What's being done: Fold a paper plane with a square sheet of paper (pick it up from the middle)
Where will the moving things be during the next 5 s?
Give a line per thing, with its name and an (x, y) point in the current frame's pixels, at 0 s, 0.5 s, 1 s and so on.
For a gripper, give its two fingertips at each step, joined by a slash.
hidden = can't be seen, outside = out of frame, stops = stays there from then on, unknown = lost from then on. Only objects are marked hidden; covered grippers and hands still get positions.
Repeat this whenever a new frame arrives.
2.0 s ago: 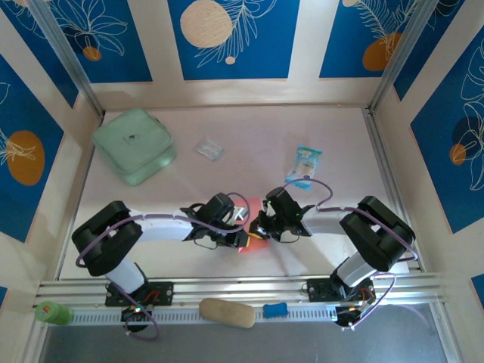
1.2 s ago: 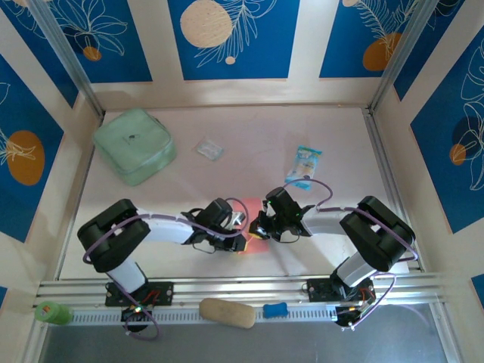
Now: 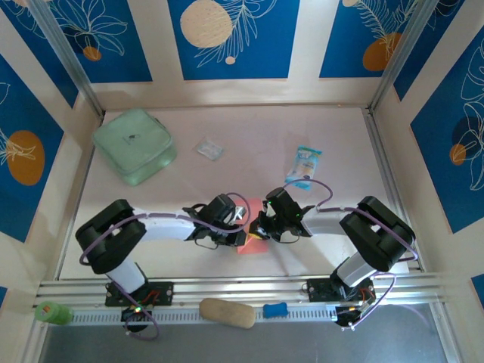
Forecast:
robot's left gripper: (245, 242)/(245, 242) (245, 243)/(245, 243) (245, 244)/(245, 244) (245, 243)/(245, 243) (245, 243)/(245, 243) (243, 244)/(243, 244) (252, 238)/(252, 238) (249, 243)/(249, 243) (238, 252)/(238, 252) (240, 243)/(241, 243) (241, 247)/(241, 247)
robot's right gripper: (251, 232)/(251, 232) (250, 233)/(250, 233) (251, 232)/(251, 232) (260, 223)/(260, 223) (259, 219)/(259, 219) (258, 227)/(258, 227) stops

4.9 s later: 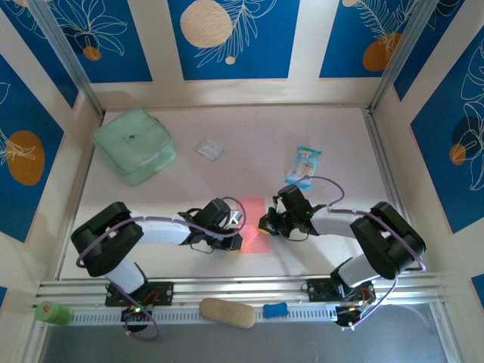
robot's left gripper: (241, 247)/(241, 247) (242, 247)/(242, 247) (242, 247)/(242, 247) (238, 246)/(241, 246) (245, 222)/(247, 222) (241, 232)/(242, 233) stops
robot's right gripper: (259, 227)/(259, 227) (250, 235)/(250, 235) (256, 228)/(256, 228) (267, 222)/(267, 222) (267, 234)/(272, 237) (263, 240)/(270, 244) (261, 243)/(269, 246) (254, 229)/(263, 235) (257, 222)/(265, 227) (257, 220)/(263, 224) (258, 218)/(262, 221)

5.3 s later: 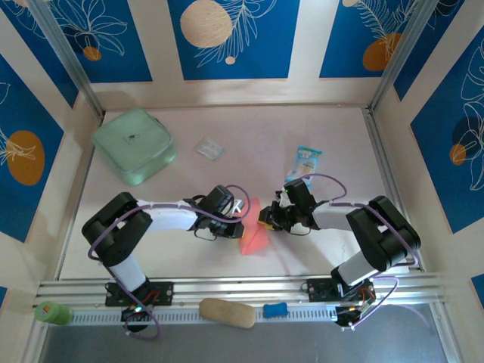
pink sheet of paper: (250, 225) (250, 226) (254, 226) (259, 228) (271, 220) (285, 218) (271, 220) (256, 223) (245, 225) stops
robot's left gripper: (242, 234)/(242, 234) (239, 232)/(243, 233) (228, 216)/(233, 217) (207, 213)/(220, 216) (188, 216)/(212, 219) (171, 221)/(196, 217) (149, 223)/(176, 214) (161, 223)/(186, 217) (185, 223)/(206, 219) (205, 229)/(220, 225) (213, 231)/(227, 228)
robot's right gripper: (259, 220)/(262, 222) (261, 223)/(261, 223) (264, 220)/(264, 220) (268, 222)/(268, 222) (277, 214)/(278, 214) (283, 208)/(283, 208) (256, 213)/(258, 212) (230, 219)/(240, 218) (263, 225)/(267, 227) (260, 224)/(263, 225) (254, 229)/(255, 229)

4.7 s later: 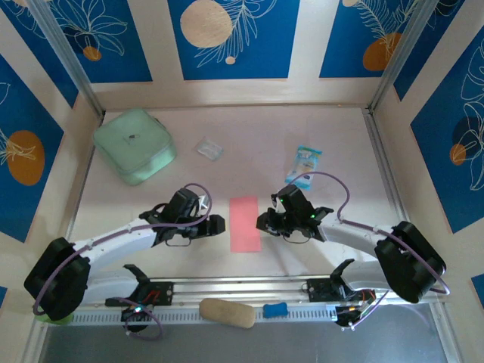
robot's left gripper: (209, 231)/(224, 228) (213, 231)/(227, 228) (217, 228)/(230, 226) (225, 229)/(235, 226) (228, 232)/(236, 229) (229, 232)/(235, 230) (232, 231)/(237, 229) (233, 230)/(236, 229) (232, 230)/(232, 230) stops
robot's right gripper: (257, 225)/(259, 226) (252, 229)/(254, 229) (255, 231)/(255, 232) (254, 232)/(255, 232) (255, 232)/(255, 232) (255, 232)/(255, 232) (255, 232)/(255, 232) (255, 232)/(255, 232) (257, 231)/(260, 232) (265, 222)/(275, 226) (247, 238)/(259, 231)

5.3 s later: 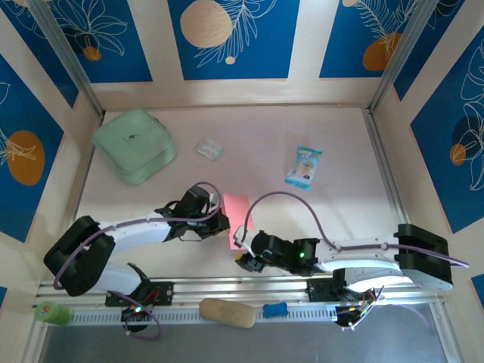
robot's left gripper: (230, 227)/(230, 227) (229, 227)/(229, 227) (230, 227)/(230, 227) (230, 227)/(230, 227) (230, 226)/(230, 226) (211, 226)/(223, 220) (209, 219)/(216, 217) (226, 211)/(228, 211) (231, 218)/(232, 218) stops
robot's right gripper: (239, 254)/(246, 242) (235, 253)/(241, 239) (234, 246)/(239, 237) (235, 243)/(239, 237) (238, 239)/(239, 239) (241, 236)/(241, 236) (235, 243)/(235, 243) (230, 243)/(230, 243) (230, 244)/(230, 244) (237, 241)/(237, 241) (246, 237)/(246, 237)

